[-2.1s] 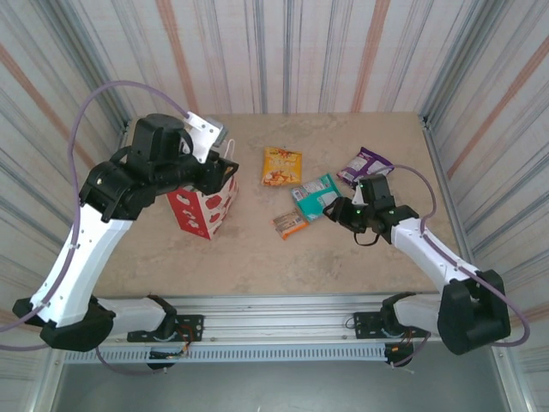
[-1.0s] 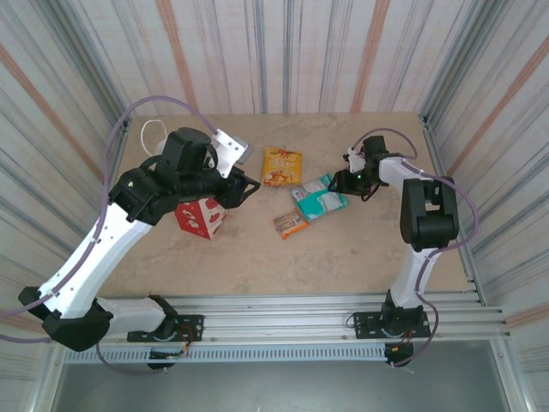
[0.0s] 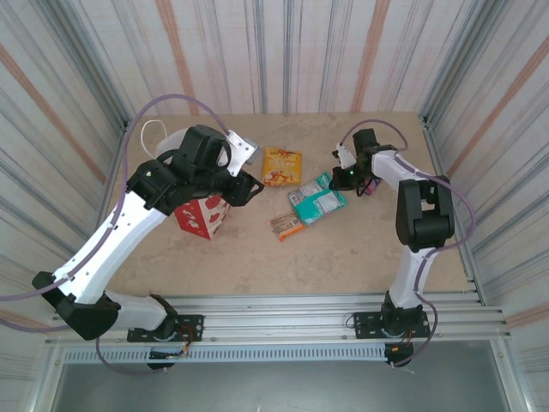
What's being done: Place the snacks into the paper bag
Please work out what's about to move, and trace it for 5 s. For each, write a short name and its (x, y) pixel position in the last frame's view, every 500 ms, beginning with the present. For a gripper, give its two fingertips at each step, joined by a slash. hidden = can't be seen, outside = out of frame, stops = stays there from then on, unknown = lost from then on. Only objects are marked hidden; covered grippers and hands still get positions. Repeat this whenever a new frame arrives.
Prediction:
teal snack pouch: (317, 199) (330, 184) (327, 198) (324, 210) (323, 216) (318, 211) (287, 155) (239, 115) (190, 105) (196, 141) (209, 172)
robot's left gripper: (247, 178)/(262, 188) (252, 180)/(266, 191) (273, 194)/(285, 207) (291, 195)/(298, 213) (306, 209)/(308, 225) (309, 213)/(310, 220) (282, 157)/(286, 164) (220, 105)/(227, 110) (179, 114)/(188, 117) (181, 138)/(197, 142) (179, 121)/(201, 128)
robot's right gripper: (329, 188)/(329, 188) (330, 175)/(330, 175) (335, 184)/(335, 184) (334, 204)/(334, 203) (331, 208)/(331, 208) (330, 206)/(331, 202) (332, 193)/(345, 180) (313, 196)/(324, 187) (301, 203)/(312, 193) stops

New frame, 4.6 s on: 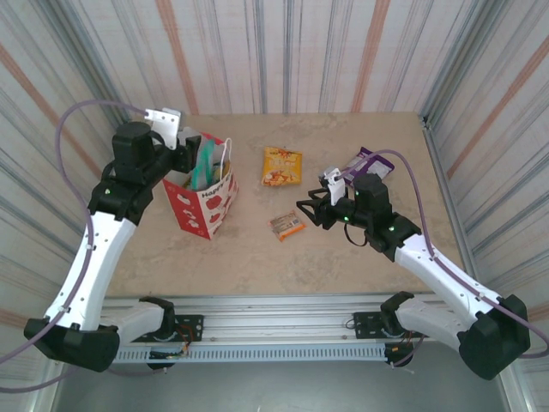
teal snack pouch: (204, 167) (210, 173) hidden (213, 176) (213, 176) (213, 176) (213, 176) (213, 176) (213, 176) hidden hidden
purple snack pouch: (365, 170) (365, 170) (365, 170) (365, 170) (365, 170) (364, 170) (363, 170) (363, 178) (361, 183) (331, 201) (313, 218)
robot's left gripper: (177, 134)/(199, 139) (189, 125)/(210, 132) (270, 154)/(286, 168) (328, 174)/(342, 187) (338, 182)/(352, 192) (338, 183)/(352, 190) (337, 179)/(350, 185) (334, 176)/(347, 182) (336, 172)/(349, 182) (305, 186)/(311, 209) (272, 203)/(275, 229)
robot's right gripper: (298, 204)/(308, 195) (297, 200)/(309, 193) (319, 190)/(332, 190) (369, 180)/(381, 189) (380, 175)/(390, 189) (377, 169)/(386, 182) (374, 170)/(376, 173) (375, 173)/(376, 174) (368, 176)/(370, 176) (336, 194)/(337, 193) (312, 223)/(313, 221)

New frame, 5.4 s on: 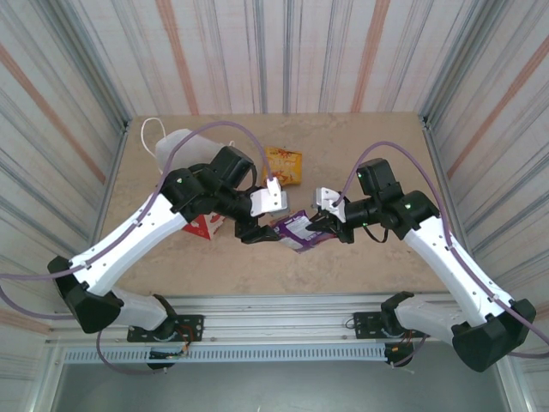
purple snack pouch: (302, 232) (301, 232) (297, 230) (293, 219) (255, 191) (217, 163) (187, 144) (190, 158) (199, 162) (200, 174) (199, 179)
robot's left gripper: (276, 214)/(278, 239) (285, 218)/(287, 237) (290, 223)/(290, 231) (287, 215)/(287, 217) (256, 140)/(258, 142) (199, 110)/(202, 112) (174, 156)/(177, 157) (184, 154)/(186, 155) (197, 157)/(199, 157) (182, 139)/(197, 145) (198, 158)/(211, 162)
robot's right gripper: (308, 229)/(308, 226) (306, 228)/(305, 226) (305, 224)/(305, 222) (310, 216)/(316, 199) (319, 199)/(331, 185) (313, 198)/(325, 186) (307, 202)/(318, 191) (305, 205)/(315, 194) (305, 205)/(315, 195) stops

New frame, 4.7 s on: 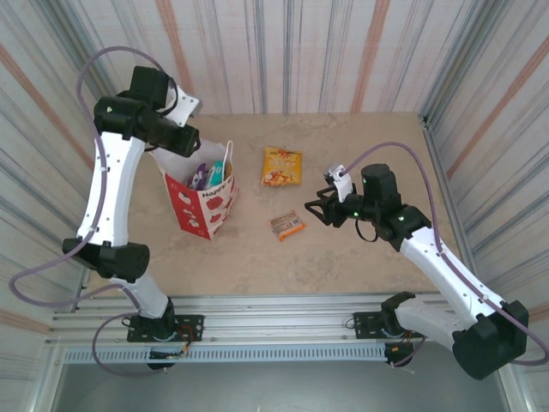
small orange snack packet: (287, 225) (287, 225) (287, 225) (287, 225) (287, 225) (287, 225) (287, 223) (297, 212) (292, 191) (275, 209) (271, 211)
robot's left gripper: (184, 141)/(198, 147) (206, 167)/(219, 172) (195, 189)/(209, 191) (198, 187)/(211, 188) (202, 188)/(215, 188) (203, 186)/(216, 187) (203, 186)/(215, 187) (207, 185)/(219, 188) (233, 200)/(241, 213) (252, 213)/(256, 231) (263, 212)/(266, 223)
robot's right gripper: (306, 206)/(317, 196) (299, 208)/(311, 199) (296, 216)/(310, 221) (303, 224)/(314, 232) (299, 223)/(307, 229) (299, 223)/(304, 227) (302, 227)/(302, 227) (304, 208)/(304, 208) (305, 192)/(305, 191) (293, 206)/(293, 206) (288, 205)/(288, 204)

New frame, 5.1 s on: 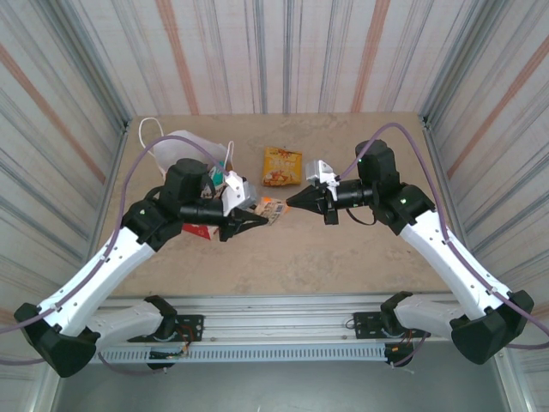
small orange snack packet: (270, 210) (267, 197) (222, 144) (208, 146) (208, 169) (208, 176) stops
robot's left gripper: (265, 215)/(266, 221) (259, 203)/(260, 206) (210, 147)/(213, 149) (205, 155)/(208, 156) (195, 151)/(211, 155) (192, 148)/(209, 152) (194, 166)/(211, 169) (195, 165)/(212, 167) (201, 167)/(216, 168) stops
robot's right gripper: (288, 204)/(288, 204) (296, 230)/(298, 201) (299, 227)/(300, 199) (295, 225)/(295, 199) (294, 224)/(295, 199) (291, 212)/(297, 189) (284, 190)/(296, 178) (288, 166)/(300, 173) (279, 182)/(285, 194) (285, 187)/(287, 197) (283, 180)/(284, 190)

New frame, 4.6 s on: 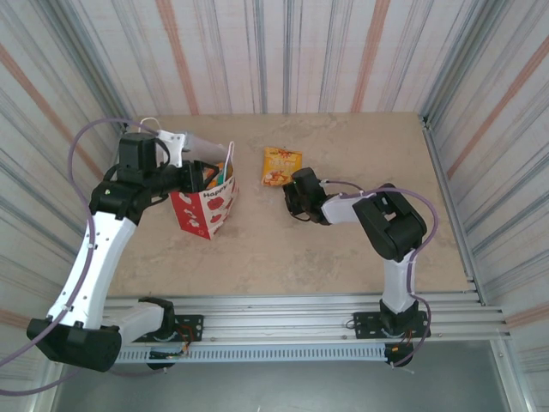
yellow snack bag: (281, 167) (282, 166) (282, 166) (281, 167) (279, 172) (271, 163) (254, 136) (238, 109) (215, 135) (199, 154) (192, 163)
robot's left gripper: (202, 169)/(217, 170) (202, 169)/(217, 170) (202, 169)/(217, 170) (201, 168)/(216, 169) (200, 169)/(215, 176) (205, 174)/(218, 185) (174, 160)/(194, 165) (157, 160)/(179, 163) (139, 161)/(163, 161) (142, 161)/(165, 161) (147, 161)/(169, 161)
robot's right gripper: (285, 186)/(287, 197) (283, 178)/(284, 188) (286, 175)/(287, 180) (290, 178)/(290, 178) (288, 171)/(288, 171) (284, 172)/(284, 172) (294, 128)/(294, 128) (254, 113)/(254, 113) (213, 136)/(213, 136) (210, 152)/(210, 152) (198, 162)/(198, 162)

